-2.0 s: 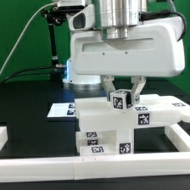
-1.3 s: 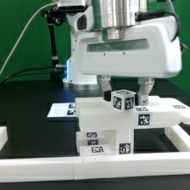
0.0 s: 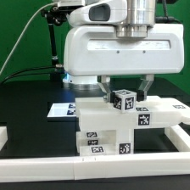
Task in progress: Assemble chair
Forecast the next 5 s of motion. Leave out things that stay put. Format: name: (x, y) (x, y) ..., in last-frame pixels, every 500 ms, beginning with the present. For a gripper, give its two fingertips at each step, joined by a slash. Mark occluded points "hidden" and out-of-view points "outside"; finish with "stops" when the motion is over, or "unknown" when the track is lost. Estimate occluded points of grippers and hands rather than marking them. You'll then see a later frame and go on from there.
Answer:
gripper: (110, 103)/(139, 101) (117, 102)/(134, 102) (113, 102)/(129, 103) (116, 102)/(128, 103) (122, 101)/(128, 103) (125, 102)/(127, 105) (120, 100)/(137, 105) (112, 100)/(144, 102) (112, 100)/(144, 101) (112, 80)/(148, 80) (114, 79)/(150, 79)

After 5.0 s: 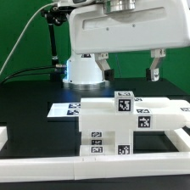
gripper: (114, 79)/(150, 79) (140, 64)/(176, 62) (141, 69)/(175, 68) (144, 73)/(175, 75) (140, 83)/(169, 83) (137, 88)/(166, 89) (131, 94)/(159, 94) (131, 103)/(159, 103) (131, 107)/(158, 108) (132, 114)/(158, 115) (139, 114)/(151, 115)

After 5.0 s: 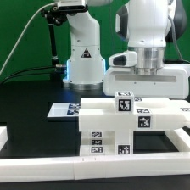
white cube nut with markers: hidden hidden hidden (135, 67) (130, 71) (127, 78) (124, 78) (122, 84) (121, 86) (120, 88) (118, 88)
gripper: (139, 114)/(151, 115) (139, 114)/(150, 115) (142, 96)/(154, 95) (127, 63)/(141, 62) (121, 73)/(135, 72) (119, 77)/(134, 76) (115, 76)/(130, 76) (114, 82)/(129, 81) (112, 84)/(127, 84) (112, 86)/(127, 86) (104, 86)/(134, 86)

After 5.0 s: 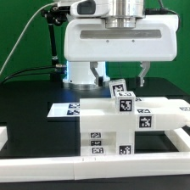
white cube nut with markers: (125, 102) (125, 102) (125, 102) (125, 102) (125, 102) (129, 103) (123, 103) (121, 103) stops
white cube nut with markers: (118, 88) (118, 88) (118, 88) (118, 88) (119, 88) (121, 88) (114, 89) (114, 89) (114, 89) (115, 89) (116, 89)
white chair assembly: (131, 126) (131, 126) (131, 126) (131, 126) (131, 126) (133, 126) (129, 126) (127, 126) stops
gripper: (104, 86)/(134, 86) (102, 86)/(137, 86) (102, 91)/(137, 91) (108, 91)/(130, 91) (112, 91)/(126, 91) (116, 91)/(129, 92) (113, 91)/(124, 93) (106, 91)/(129, 94) (93, 89)/(127, 88) (99, 91)/(132, 89) (106, 90)/(124, 90)

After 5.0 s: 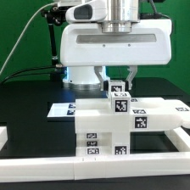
white cube nut with markers: (121, 103) (119, 103) (117, 103) stops
gripper: (106, 90)/(124, 90) (108, 90)/(123, 90) (113, 89)/(122, 91) (103, 89)/(130, 92) (99, 91)/(133, 92) (99, 92)/(131, 91) (108, 92)/(123, 92) (109, 91)/(122, 92) (108, 92)/(118, 93) (100, 91)/(133, 92) (97, 92)/(132, 91)

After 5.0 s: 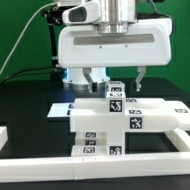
white cube nut with markers: (115, 91) (113, 91) (112, 91) (111, 91) (112, 91) (112, 91) (111, 92) stops
gripper: (97, 92)/(132, 91) (107, 92)/(122, 92) (108, 92)/(119, 93) (105, 92)/(119, 93) (101, 93)/(133, 93) (96, 94)/(130, 93) (94, 96)/(122, 95) (102, 95)/(115, 96) (104, 95)/(114, 96) (103, 94)/(116, 96) (97, 94)/(129, 94)

